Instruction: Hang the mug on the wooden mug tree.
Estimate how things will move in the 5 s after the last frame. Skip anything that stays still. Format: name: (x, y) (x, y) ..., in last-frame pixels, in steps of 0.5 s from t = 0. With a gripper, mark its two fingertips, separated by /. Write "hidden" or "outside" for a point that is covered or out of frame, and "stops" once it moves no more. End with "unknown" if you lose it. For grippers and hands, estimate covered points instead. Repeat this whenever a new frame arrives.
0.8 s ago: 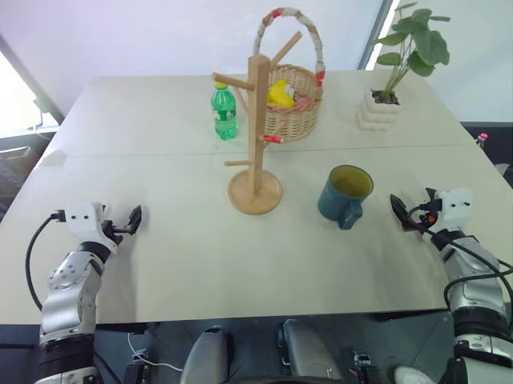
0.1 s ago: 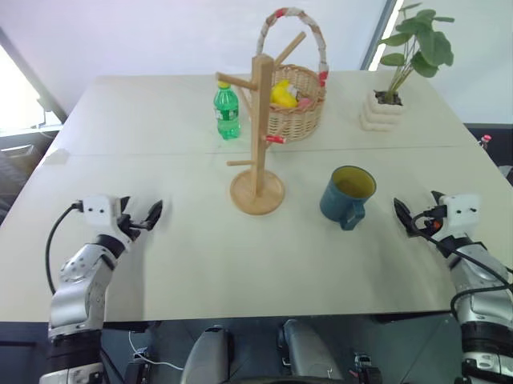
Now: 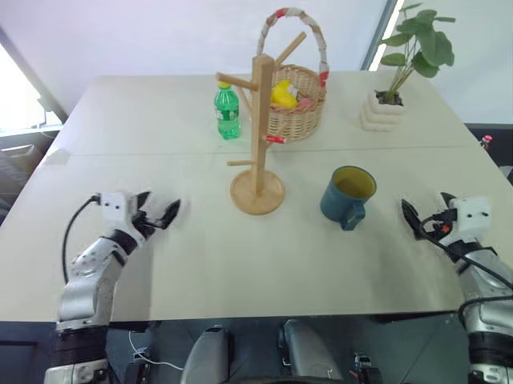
blue mug with yellow interior: (346, 196) (346, 196) (346, 196) (350, 195) (357, 194) (358, 194) (357, 193) (349, 198) (326, 201) (292, 176) (279, 169)
left gripper: (150, 191)/(180, 200) (226, 212)/(246, 237) (259, 221)/(275, 254) (273, 224)/(287, 260) (275, 221)/(289, 259) (276, 220)/(290, 258) (276, 219)/(291, 256) (273, 217)/(287, 254) (254, 208)/(270, 242) (216, 182)/(236, 210) (206, 169)/(228, 197)
right gripper: (402, 199)/(441, 192) (376, 238)/(385, 234) (350, 233)/(354, 230) (345, 222)/(349, 220) (362, 224)/(369, 220) (367, 223)/(382, 219) (368, 211)/(390, 207) (366, 204)/(382, 200) (347, 187)/(353, 181) (307, 148)/(312, 140) (293, 140)/(296, 132)

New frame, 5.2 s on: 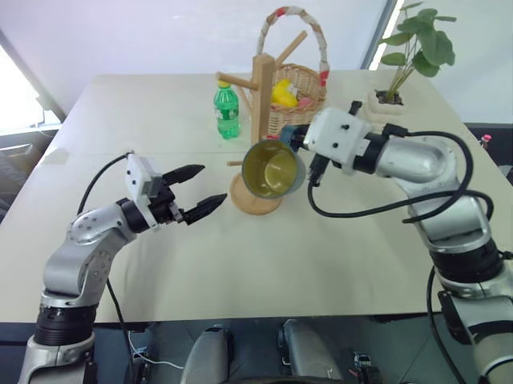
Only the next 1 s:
right gripper: (287, 138)/(290, 130) (301, 137)/(310, 120) (325, 135)/(341, 108)

